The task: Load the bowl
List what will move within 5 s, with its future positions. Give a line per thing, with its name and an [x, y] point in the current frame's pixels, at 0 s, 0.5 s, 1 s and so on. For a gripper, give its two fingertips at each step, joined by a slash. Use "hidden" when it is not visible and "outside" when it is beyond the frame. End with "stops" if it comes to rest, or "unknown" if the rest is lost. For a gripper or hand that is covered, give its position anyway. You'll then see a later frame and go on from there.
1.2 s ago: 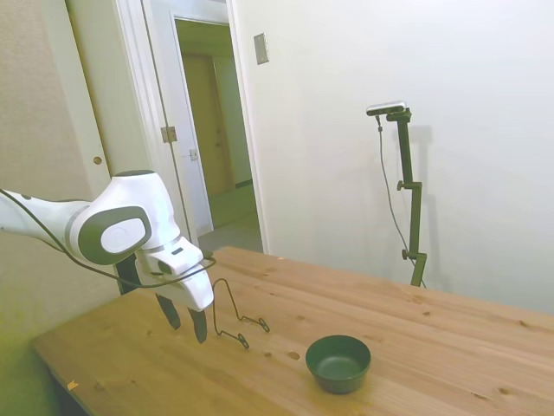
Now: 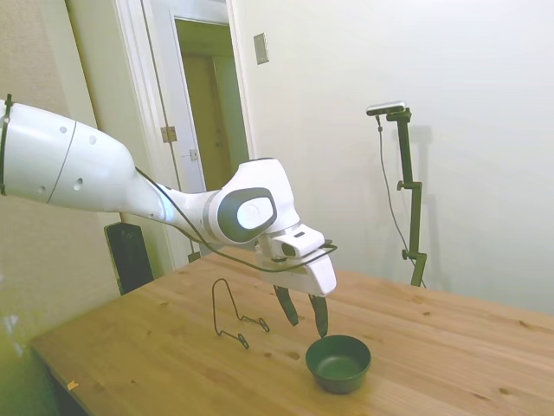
dark green bowl: [338, 364] [338, 364] [338, 364] [338, 364] [338, 364] [338, 364] [334, 360] [310, 335] [260, 288] [237, 289] [229, 297]
gripper: [322, 331]/[297, 321] [335, 334]/[308, 326] [335, 342]/[308, 337] [332, 347]/[306, 342] [332, 347]/[306, 342] [325, 345]/[311, 343] [319, 344]/[315, 343] [267, 304]/[267, 304] [240, 267]/[240, 267] [227, 267]/[227, 267] [217, 278]/[217, 278]

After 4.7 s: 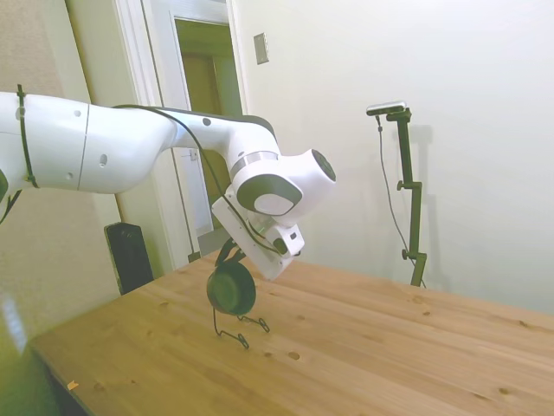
dark green bowl: [231, 289] [228, 303] [222, 291] [226, 296] [231, 301] [234, 306] [238, 310] stops
gripper: [221, 266]/[221, 266] [220, 280]/[220, 280] [211, 270]/[211, 270] [215, 276]/[215, 276] [223, 282]/[223, 282] [225, 284]/[225, 284] [227, 291]/[227, 291] [227, 291]/[227, 291] [225, 288]/[219, 281] [226, 286]/[213, 270] [213, 285]/[194, 265]

